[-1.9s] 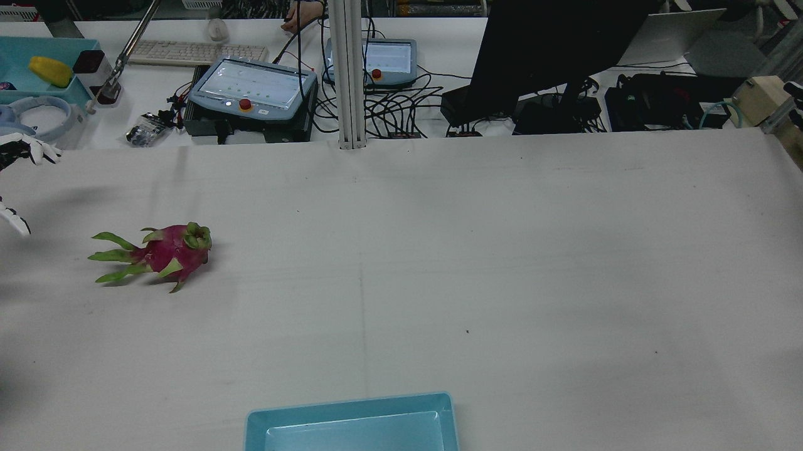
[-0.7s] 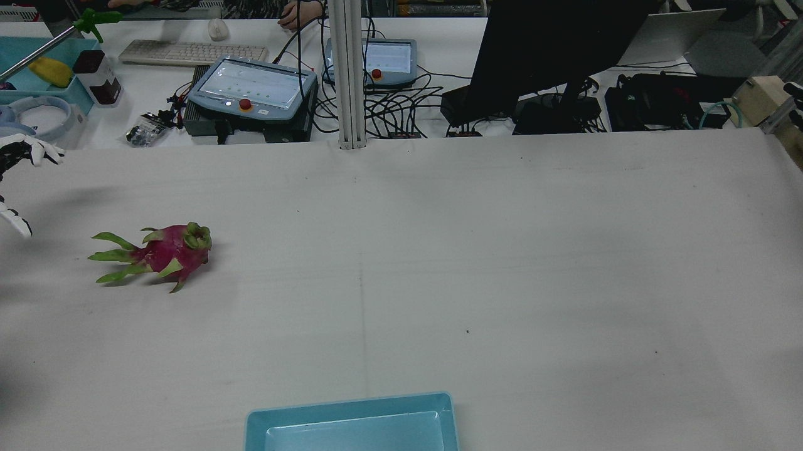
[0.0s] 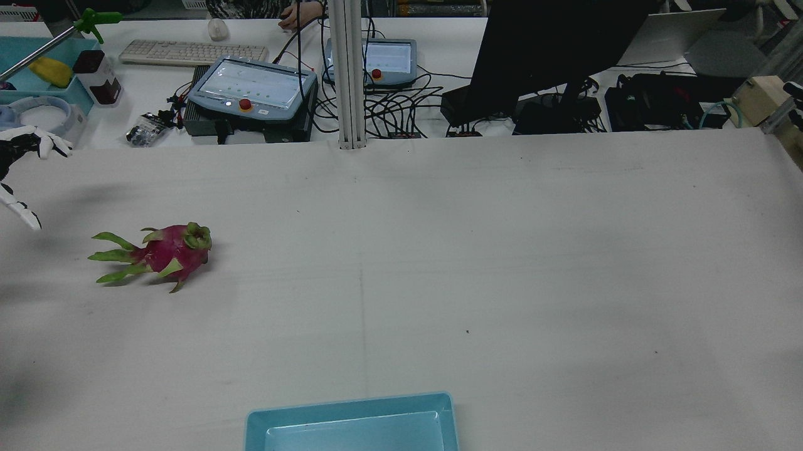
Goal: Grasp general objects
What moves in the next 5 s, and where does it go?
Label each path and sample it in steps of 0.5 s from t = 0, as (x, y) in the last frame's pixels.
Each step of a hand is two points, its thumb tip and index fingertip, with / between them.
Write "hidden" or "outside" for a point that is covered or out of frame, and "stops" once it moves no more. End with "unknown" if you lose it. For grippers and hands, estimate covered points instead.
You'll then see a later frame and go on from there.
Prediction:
white and black five-fingered robot hand: (39, 228)/(68, 155) (44, 241)/(113, 157) (141, 270)/(207, 203) (169, 274)/(227, 203) (158, 281)/(220, 209) (156, 283)/(217, 214) (152, 278)/(211, 208) (147, 275)/(205, 199) (145, 284)/(201, 204) (143, 293)/(196, 209) (143, 300)/(193, 215)

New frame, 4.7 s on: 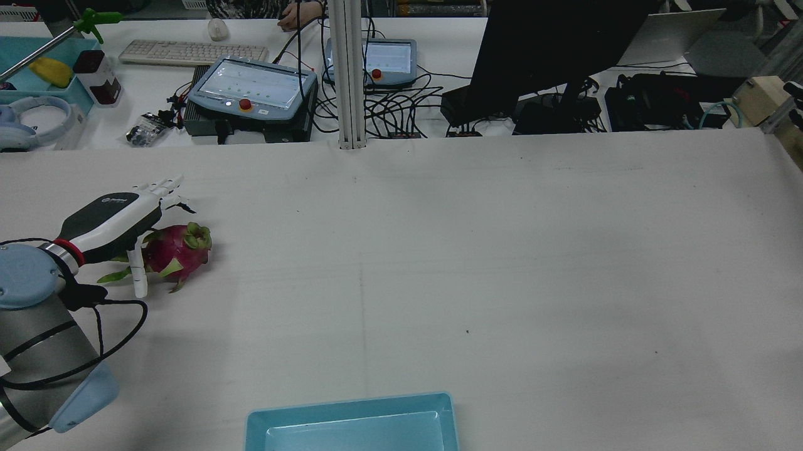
pink dragon fruit with green leaves: (163, 254) (163, 256) (163, 258) (161, 269) (166, 280) (169, 286) (171, 285) (171, 283) (169, 283) (169, 282) (169, 291)
white and black five-fingered robot hand: (142, 297)/(194, 212) (144, 302)/(192, 218) (145, 307)/(188, 225) (139, 305)/(165, 240) (123, 310)/(173, 253) (121, 311)/(173, 259) (143, 324)/(190, 257) (164, 340)/(215, 258) (169, 353)/(228, 267) (158, 349)/(218, 274) (142, 342)/(204, 280)

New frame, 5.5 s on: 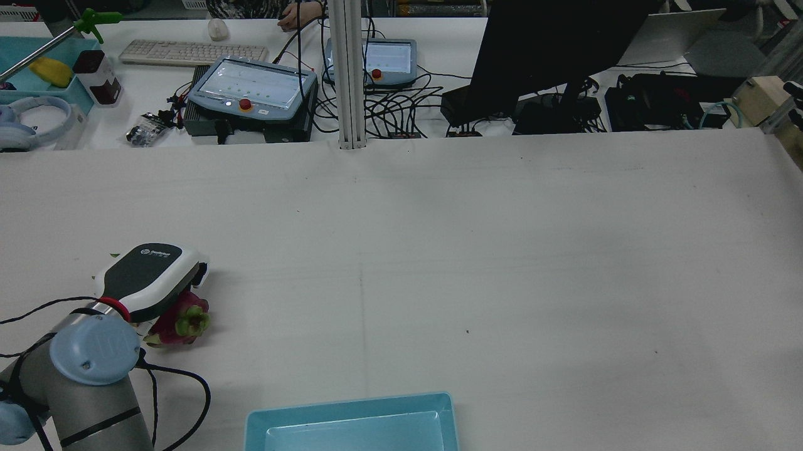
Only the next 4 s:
pink dragon fruit with green leaves: (171, 308) (186, 298) (251, 290) (315, 283) (358, 382) (281, 436) hidden (366, 446) (385, 446)
white and black five-fingered robot hand: (137, 343)/(196, 288) (150, 329)/(209, 275) (202, 318)/(268, 261) (254, 307)/(327, 248) (290, 392)/(370, 343) (220, 447)/(298, 416) (231, 450)/(333, 449) (240, 450)/(350, 427) (209, 333)/(299, 266)

